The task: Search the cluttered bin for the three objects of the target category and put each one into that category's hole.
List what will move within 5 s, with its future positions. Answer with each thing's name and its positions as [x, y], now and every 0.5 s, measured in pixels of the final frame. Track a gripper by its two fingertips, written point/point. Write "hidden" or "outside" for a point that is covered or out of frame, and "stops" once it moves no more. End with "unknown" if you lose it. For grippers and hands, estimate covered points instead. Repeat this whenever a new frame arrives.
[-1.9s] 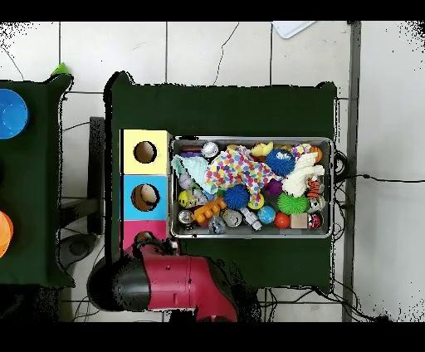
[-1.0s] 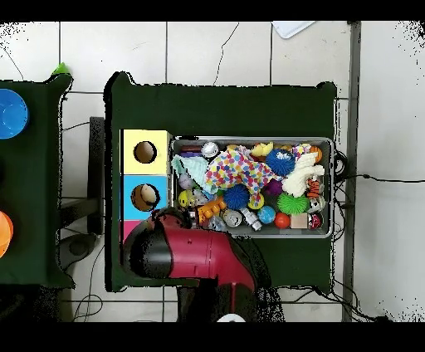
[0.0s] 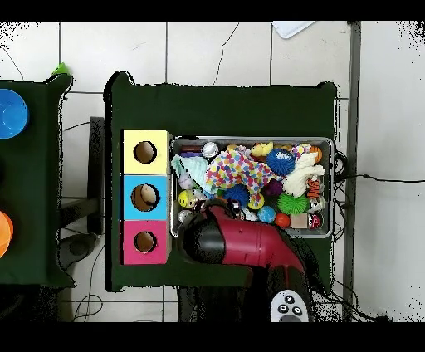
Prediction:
polka-dot cloth: [239, 173] [239, 173] [239, 173] [239, 173] [239, 173] [239, 173] [239, 172] [240, 171] [240, 170] [240, 169] [231, 169]
gripper: [218, 199]/[232, 198] [226, 187]/[240, 186] [228, 176]/[241, 174] [230, 165]/[244, 164] [230, 161]/[244, 159] [229, 164]/[241, 161] [226, 165]/[238, 162] [228, 163]/[238, 160] [235, 160]/[235, 160] [230, 161]/[230, 161] [216, 167]/[216, 167]

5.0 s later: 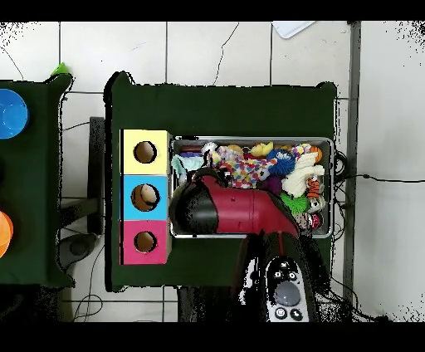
polka-dot cloth: [234, 169] [207, 170] [192, 172] [180, 180] [164, 187] [155, 183] [149, 171] [143, 155] [141, 150] [142, 147] [143, 134]
gripper: [218, 167]/[218, 167] [193, 165]/[193, 165] [174, 166]/[174, 166] [166, 174]/[166, 174] [150, 186]/[150, 186] [138, 182]/[138, 182] [133, 167]/[133, 167] [127, 151]/[127, 151] [127, 148]/[127, 148] [128, 145]/[128, 145] [129, 130]/[129, 130]

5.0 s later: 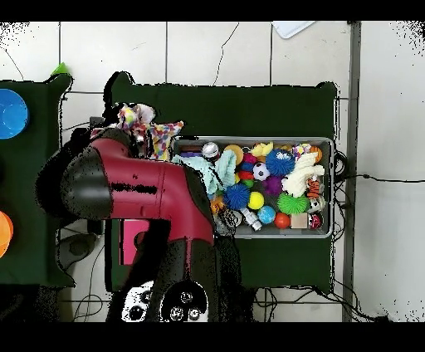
polka-dot cloth: [143, 134] [143, 127] [146, 139] [148, 147] [150, 150] [153, 152] [156, 153] [157, 154] [157, 155] [157, 159] [157, 161]
gripper: [129, 127]/[129, 127] [137, 120]/[137, 120] [139, 133]/[139, 133] [140, 143]/[140, 143] [133, 154]/[133, 154] [137, 154]/[137, 154] [147, 153]/[147, 153] [158, 153]/[158, 153] [154, 156]/[154, 156] [146, 159]/[146, 159] [141, 159]/[141, 159]

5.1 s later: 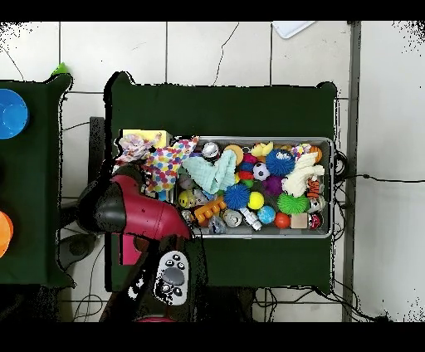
polka-dot cloth: [157, 161] [159, 157] [158, 154] stops
gripper: [141, 158]/[141, 158] [146, 152]/[146, 152] [150, 149]/[150, 149] [150, 142]/[150, 142] [150, 139]/[150, 139] [149, 139]/[150, 139] [149, 140]/[151, 140] [149, 143]/[151, 143] [148, 148]/[151, 149] [146, 149]/[152, 150] [143, 153]/[151, 154]

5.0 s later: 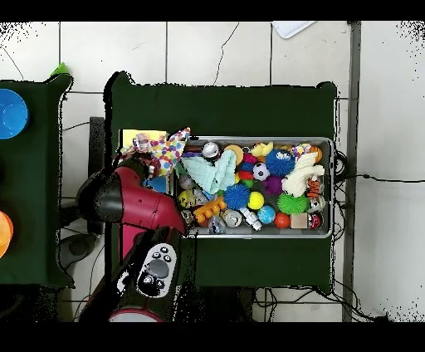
gripper: [143, 153]/[151, 154] [139, 156]/[149, 158] [129, 159]/[143, 161] [122, 161]/[136, 163] [129, 165]/[144, 167] [158, 159]/[173, 162] [184, 155]/[199, 158] [205, 154]/[220, 157] [231, 144]/[245, 148] [251, 137]/[266, 140] [262, 120]/[277, 123]

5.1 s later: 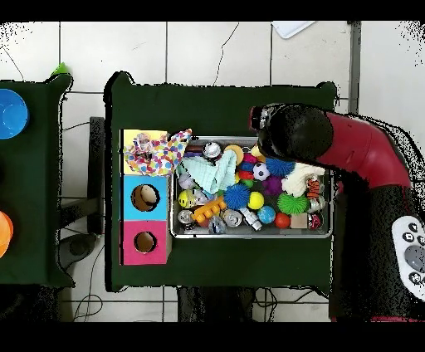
gripper: [267, 112]/[282, 114] [278, 100]/[293, 101] [285, 105]/[300, 105] [289, 114]/[304, 114] [288, 121]/[302, 120] [288, 125]/[302, 124] [294, 137]/[307, 135] [298, 143]/[311, 142] [295, 148]/[307, 147] [289, 146]/[301, 145] [286, 145]/[298, 143]

